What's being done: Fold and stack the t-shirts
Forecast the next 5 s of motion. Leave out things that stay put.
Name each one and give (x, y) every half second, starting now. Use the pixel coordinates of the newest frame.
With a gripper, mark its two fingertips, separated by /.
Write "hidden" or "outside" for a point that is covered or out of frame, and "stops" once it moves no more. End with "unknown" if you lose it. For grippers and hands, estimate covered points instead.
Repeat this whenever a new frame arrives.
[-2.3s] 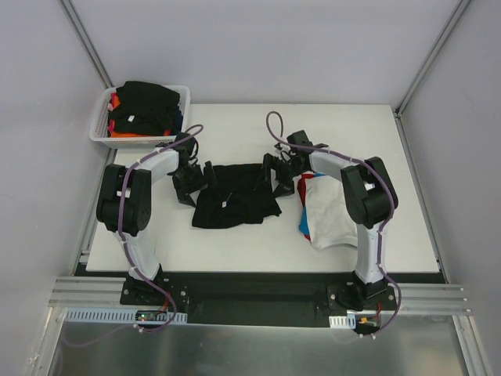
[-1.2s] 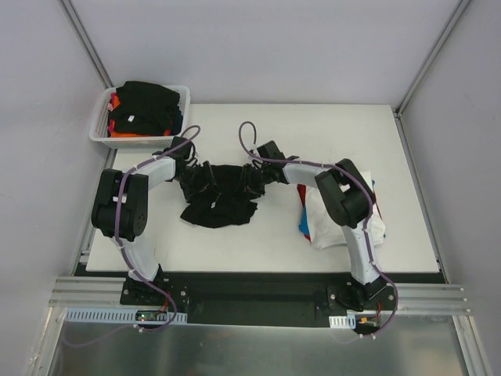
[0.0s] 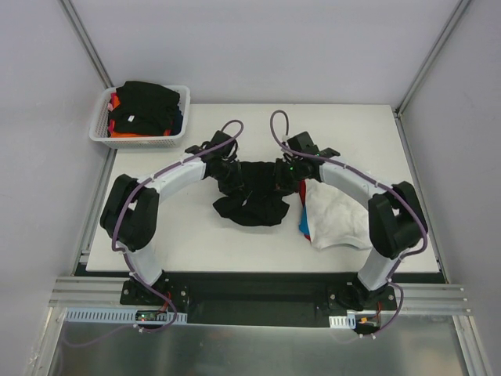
folded black t-shirt: (253, 195) (280, 194) (308, 193) (322, 195) (336, 197) (342, 202) (339, 214) stops
robot's left gripper: (243, 196)/(245, 195) (263, 199)/(265, 199) (294, 192)/(296, 192) (318, 206)/(320, 206) (322, 204)/(324, 204) (329, 206)/(331, 205) (320, 215)/(322, 215) (320, 215)/(322, 215) (302, 216)/(330, 212) (292, 219)/(319, 217) (290, 218)/(317, 217)
robot's right gripper: (267, 196)/(268, 196) (290, 202)/(292, 203) (324, 197)/(325, 198) (345, 204)/(346, 205) (350, 197)/(350, 198) (359, 202)/(360, 204) (360, 200)/(375, 218) (354, 224)/(363, 234) (365, 213)/(365, 213) (362, 194)/(378, 211) (370, 199)/(389, 216)

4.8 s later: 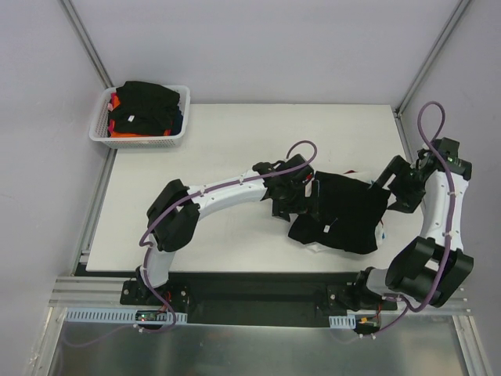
folded black t-shirt: (341, 212) (341, 212) (341, 210) (342, 209) (343, 209) (343, 210) (343, 209) (343, 207) (347, 203) (350, 200) (350, 201)
robot's left gripper: (291, 219)/(318, 217) (283, 219)/(310, 217) (274, 218)/(301, 215) (276, 217)/(302, 215) (276, 217)/(302, 215) (279, 216)/(306, 214) (277, 219)/(303, 217) (272, 223)/(298, 222) (272, 222)/(299, 221) (275, 219)/(301, 218) (276, 219)/(302, 218)
robot's right gripper: (370, 190)/(388, 207) (362, 202)/(380, 219) (364, 196)/(374, 206) (376, 174)/(383, 181) (368, 187)/(375, 195) (374, 186)/(385, 196) (376, 202)/(389, 213) (373, 196)/(374, 197) (378, 184)/(379, 184) (375, 176)/(375, 176) (371, 170)/(380, 178)

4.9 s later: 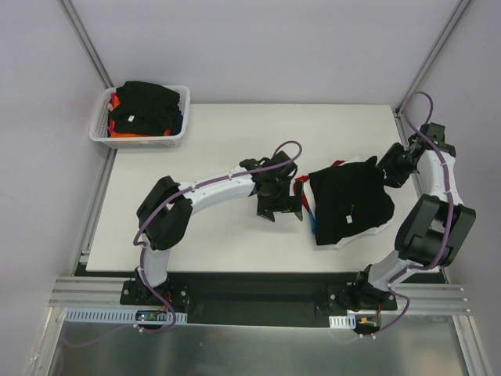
robot's left gripper: (275, 219)/(302, 218) (277, 217)/(303, 216) (274, 220)/(300, 219) (271, 221)/(297, 221) (266, 224)/(293, 224) (270, 219)/(296, 219) (269, 217)/(295, 217) (266, 217)/(293, 216) (264, 219)/(290, 219) (261, 217)/(287, 216) (228, 188)/(253, 179)
robot's right gripper: (370, 173)/(379, 182) (358, 178)/(362, 181) (372, 191)/(378, 195) (366, 183)/(368, 184) (361, 174)/(370, 179) (367, 173)/(377, 179) (368, 180)/(378, 185) (369, 184)/(369, 184) (392, 185)/(393, 186) (388, 179)/(405, 188) (363, 199)/(363, 199)

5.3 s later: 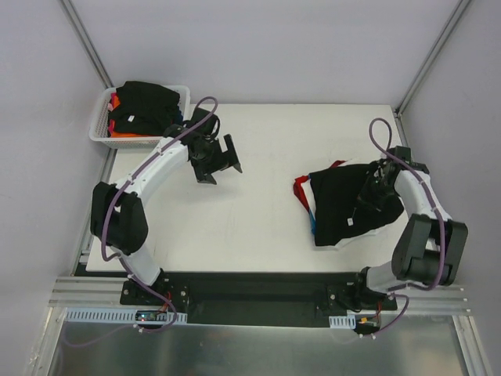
folded black t-shirt: (354, 202) (347, 194) (348, 183) (360, 173) (371, 164) (375, 161) (371, 161) (368, 160) (370, 153) (371, 146) (373, 145)
stack of white, blue and red t-shirts: (345, 204) (341, 196) (341, 184) (353, 175) (363, 167) (367, 163) (365, 162) (363, 162) (365, 155) (368, 150) (370, 149)
robot's left gripper: (216, 181)/(241, 170) (225, 173)/(247, 161) (219, 167)/(241, 155) (212, 171)/(233, 160) (210, 168)/(231, 157) (210, 167)/(231, 155) (211, 168)/(232, 156) (212, 168)/(234, 156) (211, 175)/(232, 164) stops
robot's right gripper: (352, 208)/(352, 208) (342, 200)/(342, 200) (344, 189)/(344, 189) (363, 176)/(363, 176) (374, 170)/(374, 170) (373, 160)/(373, 160) (369, 143)/(369, 143) (337, 155)/(337, 155) (340, 144)/(340, 144) (350, 138)/(350, 138) (352, 138)/(352, 138)

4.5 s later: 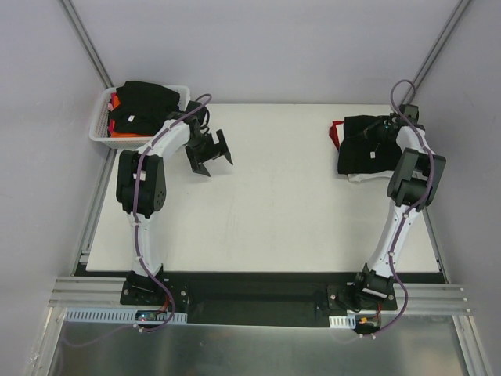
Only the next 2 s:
robot's left gripper: (210, 174)/(232, 163) (210, 175)/(232, 164) (210, 175)/(232, 164) (203, 171)/(226, 160) (181, 138)/(203, 124)
robot's right gripper: (349, 138)/(349, 138) (352, 138)/(352, 138) (351, 134)/(353, 139) (352, 123)/(353, 136) (346, 132)/(348, 145)

